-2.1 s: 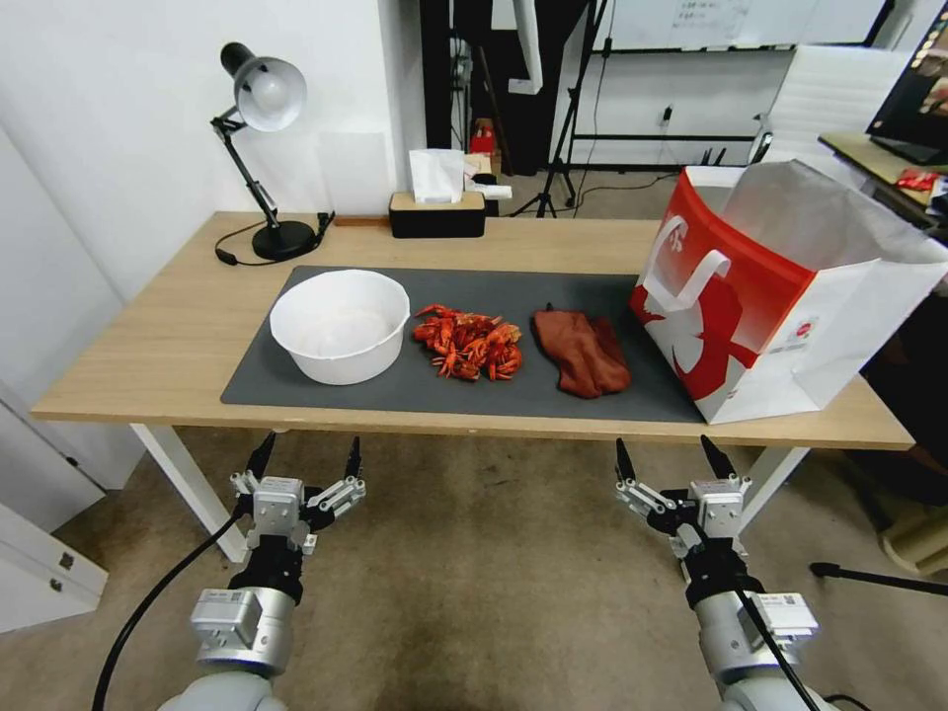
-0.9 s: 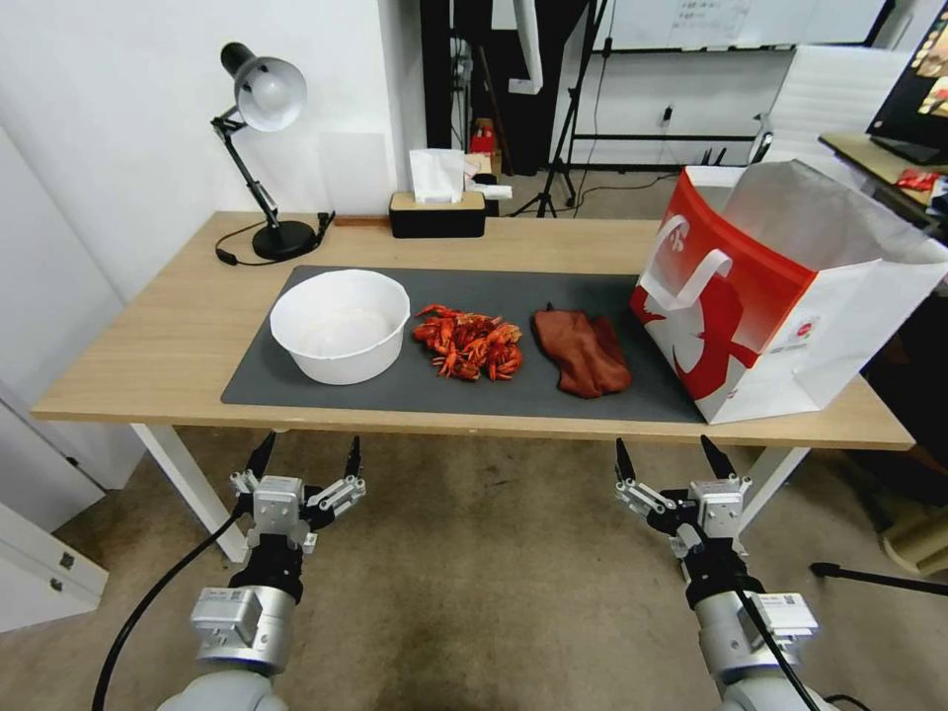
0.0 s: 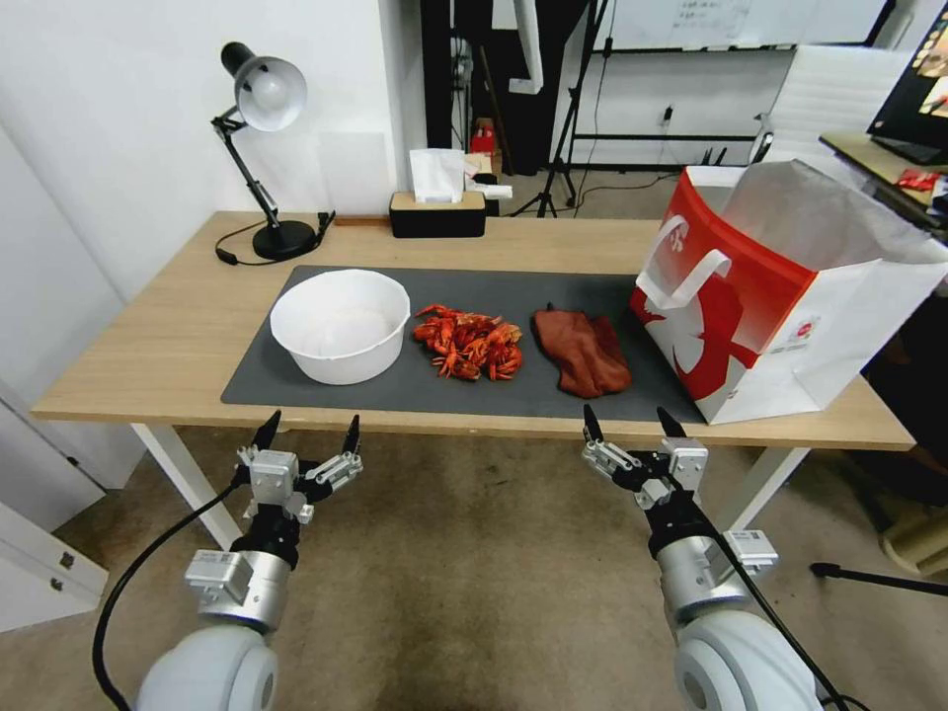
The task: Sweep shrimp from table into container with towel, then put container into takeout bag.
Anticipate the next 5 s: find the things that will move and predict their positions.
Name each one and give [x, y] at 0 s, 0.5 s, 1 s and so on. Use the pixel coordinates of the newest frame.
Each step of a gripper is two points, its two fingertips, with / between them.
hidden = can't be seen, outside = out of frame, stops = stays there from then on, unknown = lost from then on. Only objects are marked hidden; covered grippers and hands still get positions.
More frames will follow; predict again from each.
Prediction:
white plastic bowl: [341, 326] [341, 326] [341, 326] [341, 326] [341, 326] [337, 324] [346, 328] [396, 386] [441, 496] [439, 528] [430, 485]
robot's left gripper: [280, 420]/[354, 423] [283, 367]/[350, 393] [313, 311]/[349, 363] [341, 325]/[353, 379] [332, 338]/[335, 388] [334, 352]/[335, 377] [337, 369]/[337, 369] [386, 417]/[386, 417] [406, 603]/[406, 604] [413, 591]/[413, 592] [413, 539]/[412, 540]

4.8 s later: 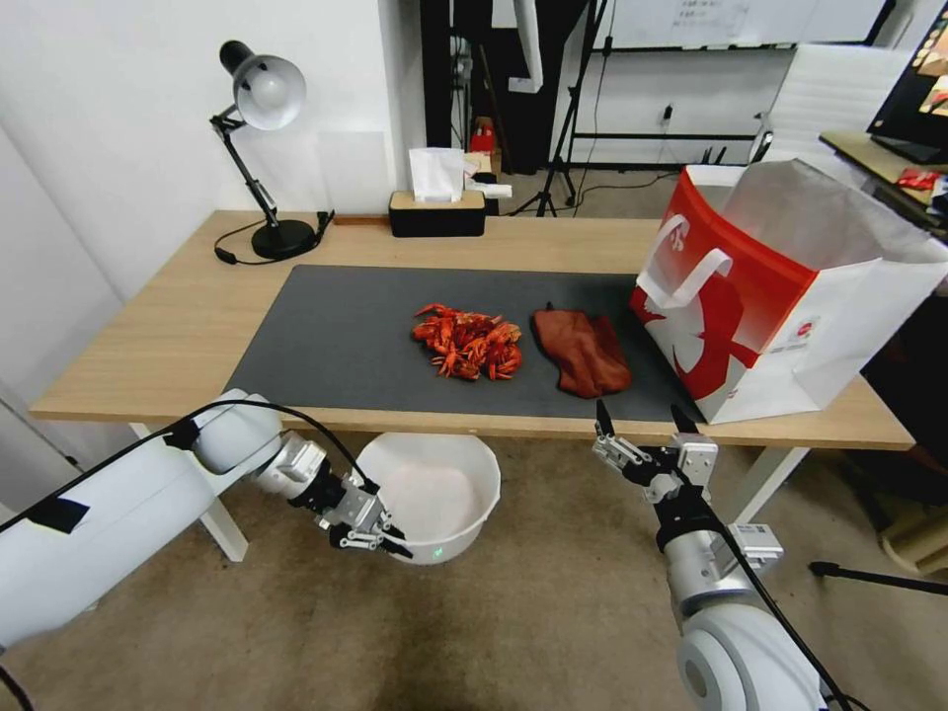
white plastic bowl: [427, 492] [436, 474] [436, 473] [434, 474] [432, 474] [429, 476] [428, 476] [427, 477] [425, 476] [428, 475] [447, 465]
reddish-brown towel: [581, 351] [581, 351] [581, 351] [581, 351] [580, 351] [578, 349] [575, 347] [572, 345] [555, 301] [525, 288] [512, 295]
robot's left gripper: [407, 555]/[407, 555] [417, 532]/[417, 533] [419, 530]/[419, 531] [416, 531]/[416, 531] [414, 530]/[414, 530] [412, 533]/[412, 533] [411, 534]/[411, 534] [410, 534]/[410, 534] [410, 533]/[410, 533] [410, 533]/[409, 533] [426, 522]/[426, 522]
robot's right gripper: [673, 408]/[602, 403] [674, 386]/[604, 381] [653, 337]/[590, 333] [612, 340]/[556, 344] [595, 344]/[554, 347] [589, 357]/[565, 359] [579, 362]/[574, 362] [573, 352]/[569, 352] [569, 301]/[565, 301] [537, 285]/[534, 287] [525, 292]/[521, 294]

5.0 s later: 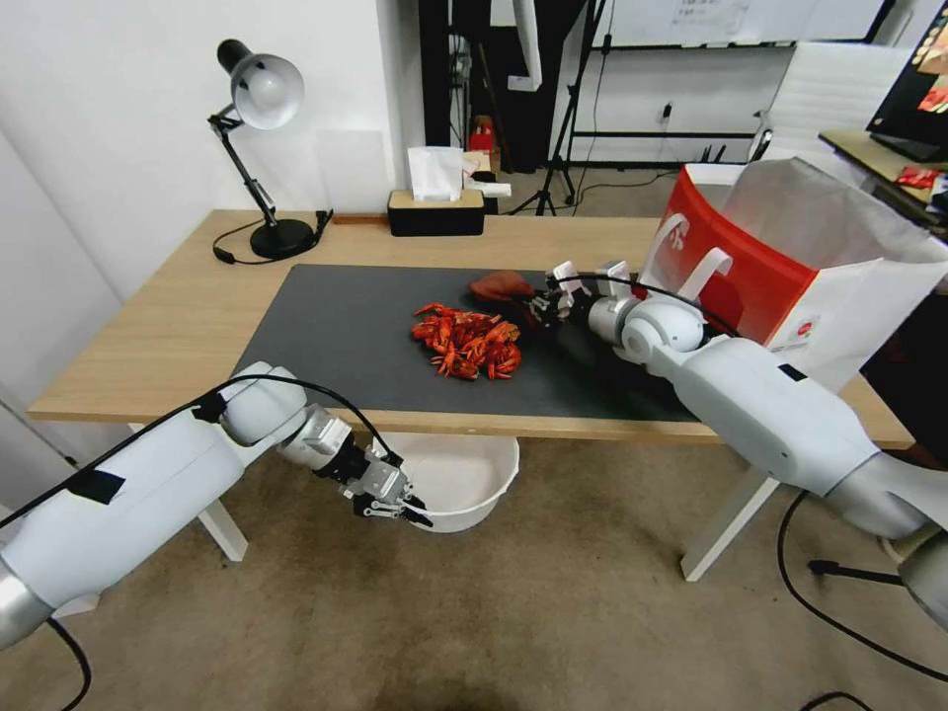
white plastic bowl: [447, 465] [449, 463] [445, 462] [441, 461] [438, 461] [433, 461] [431, 461] [430, 461] [427, 463] [418, 468] [408, 473]
reddish-brown towel: [512, 295] [495, 310] [486, 325] [476, 341] [466, 363] [455, 384] [448, 403] [446, 417] [470, 342] [472, 296] [448, 296]
pile of red shrimp: [468, 342] [464, 346] [454, 357] [443, 367] [432, 390] [424, 411] [421, 418] [421, 419] [419, 420] [414, 423] [408, 426]
robot's left gripper: [426, 522]/[426, 522] [432, 519]/[432, 519] [431, 517]/[431, 517] [425, 515]/[424, 515] [421, 513]/[421, 513] [416, 510]/[416, 510] [417, 512]/[417, 512] [416, 510]/[416, 510] [415, 511]/[415, 511] [401, 523]/[401, 523] [396, 527]/[396, 527]
robot's right gripper: [525, 292]/[521, 294] [501, 312]/[498, 314] [497, 336]/[494, 339] [489, 352]/[486, 355] [474, 378]/[471, 382] [469, 399]/[466, 403] [465, 415]/[462, 419] [464, 425]/[461, 430] [483, 361]/[479, 365] [497, 296]/[494, 298] [453, 300]/[450, 303]

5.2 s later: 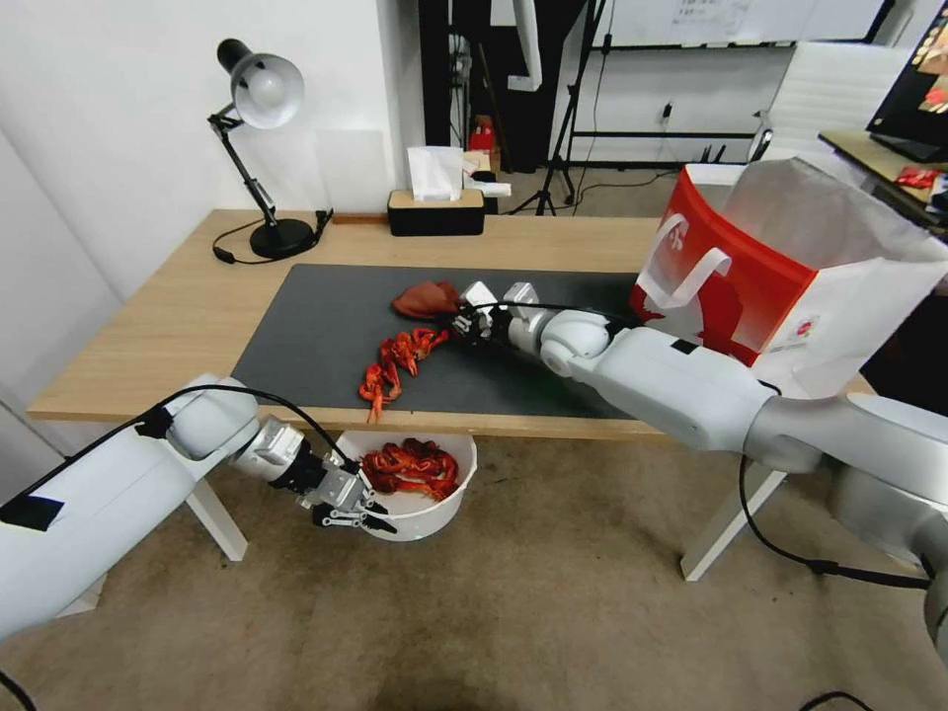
white plastic bowl: [404, 474] [388, 467] [384, 465] [378, 464] [373, 464] [373, 465] [373, 470] [378, 473] stops
reddish-brown towel: [434, 305] [406, 318] [379, 347] [365, 375] [354, 405] [350, 423] [357, 364] [473, 309] [551, 324] [564, 339] [564, 344]
pile of red shrimp: [406, 427] [393, 425] [385, 435] [381, 451] [378, 464] [377, 466] [378, 470] [382, 473] stops
robot's left gripper: [392, 527]/[392, 528] [375, 519]/[375, 519] [371, 518]/[371, 518] [368, 517]/[368, 517] [363, 515]/[363, 515] [364, 516]/[364, 516] [362, 521]/[362, 522] [366, 526]/[366, 527] stops
robot's right gripper: [447, 309]/[444, 313] [418, 325]/[415, 329] [396, 351]/[393, 354] [391, 364]/[388, 368] [369, 415]/[367, 420] [370, 446]/[368, 451] [365, 375]/[362, 380] [486, 298]/[482, 301] [557, 325]/[553, 328] [575, 336]/[553, 347] [595, 312]/[540, 334]

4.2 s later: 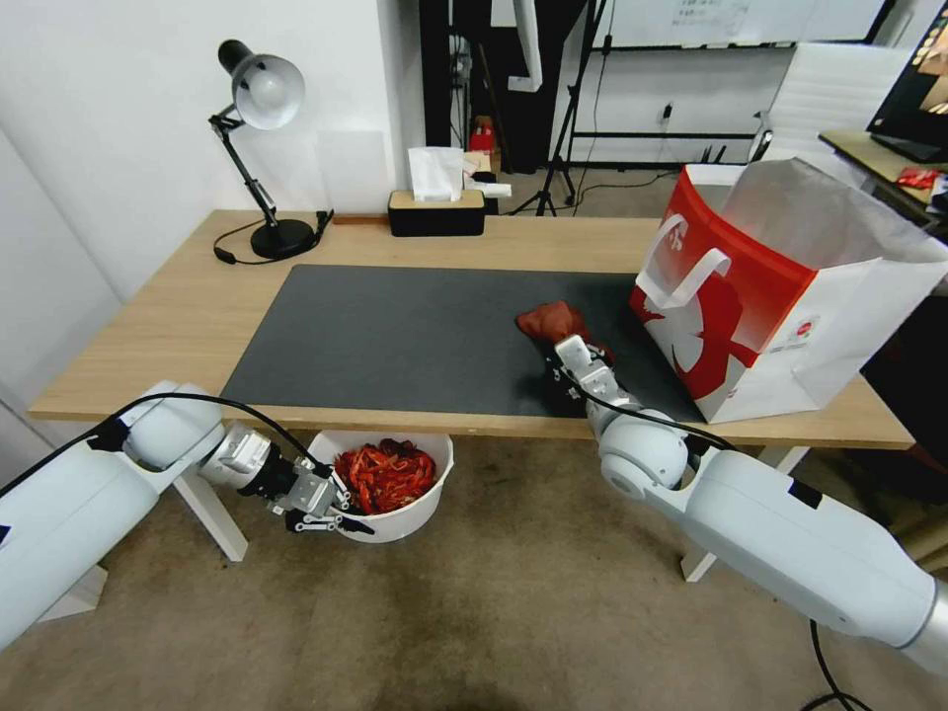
white plastic bowl: [379, 475] [379, 476] [379, 477] [379, 478] [381, 489] [392, 532] [401, 527] [409, 357] [515, 243] [645, 152] [768, 110]
pile of red shrimp: [384, 475] [384, 476] [385, 477] [385, 478] [387, 491] [397, 536] [406, 537] [416, 365] [514, 253] [635, 166] [755, 127]
robot's left gripper: [369, 529]/[369, 529] [370, 530]/[370, 530] [370, 533]/[370, 533] [371, 533]/[371, 533] [372, 538]/[372, 539] [377, 596]/[377, 597] [371, 638]/[371, 638] [384, 451]/[384, 452] [484, 272]/[484, 272] [624, 201]/[624, 201] [735, 181]/[735, 181]
robot's right gripper: [564, 341]/[558, 344] [584, 327]/[549, 343] [615, 320]/[551, 347] [677, 417]/[602, 441] [684, 443]/[609, 464] [682, 434]/[608, 455] [680, 433]/[607, 455] [676, 429]/[603, 452] [676, 417]/[601, 440] [680, 413]/[604, 434] [678, 408]/[602, 430]

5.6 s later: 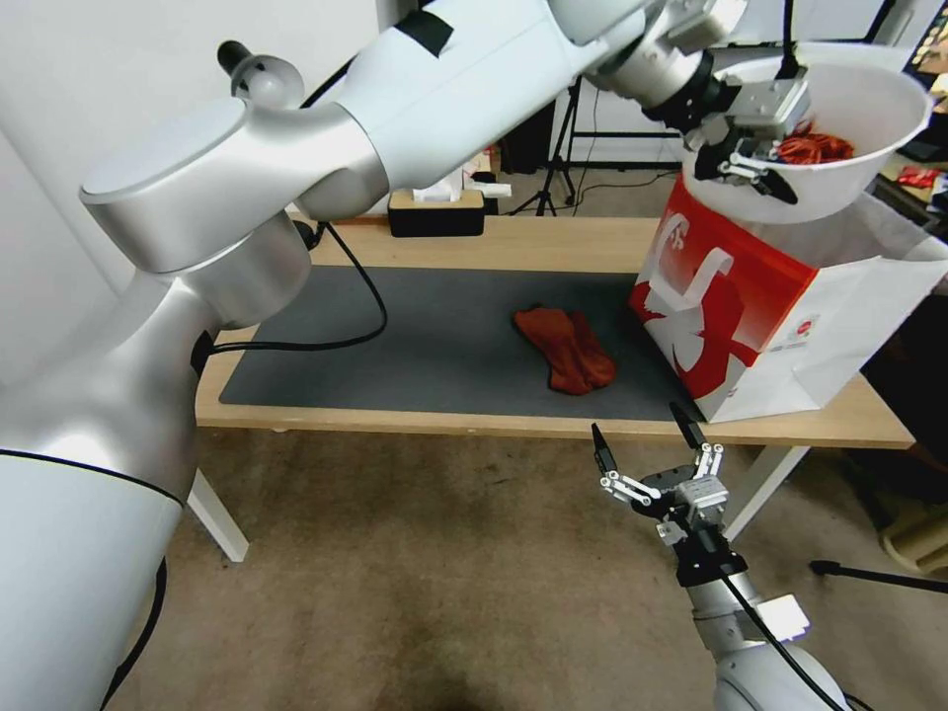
white plastic bowl: [807, 138] [826, 168] [807, 171] [794, 173] [753, 222] [724, 241] stops
pile of red shrimp: [797, 157] [815, 189] [794, 190] [781, 194] hidden hidden hidden hidden hidden hidden hidden
robot's left gripper: [786, 197]/[786, 198] [808, 237]/[808, 238] [790, 238]/[789, 238] [771, 236]/[771, 236] [791, 217]/[775, 243] [829, 128]/[791, 209] outside/[642, 79] [317, 61]/[380, 114] [157, 246]/[244, 270] [185, 392]/[269, 395] [229, 433]/[305, 439]
robot's right gripper: [673, 407]/[598, 428] [666, 405]/[590, 426] [664, 406]/[587, 426] [662, 403]/[585, 423] [661, 402]/[584, 421] [659, 401]/[582, 421] [664, 403]/[588, 423] [666, 403]/[589, 421] [663, 413]/[587, 431] [666, 430]/[590, 444] [670, 439]/[594, 450]

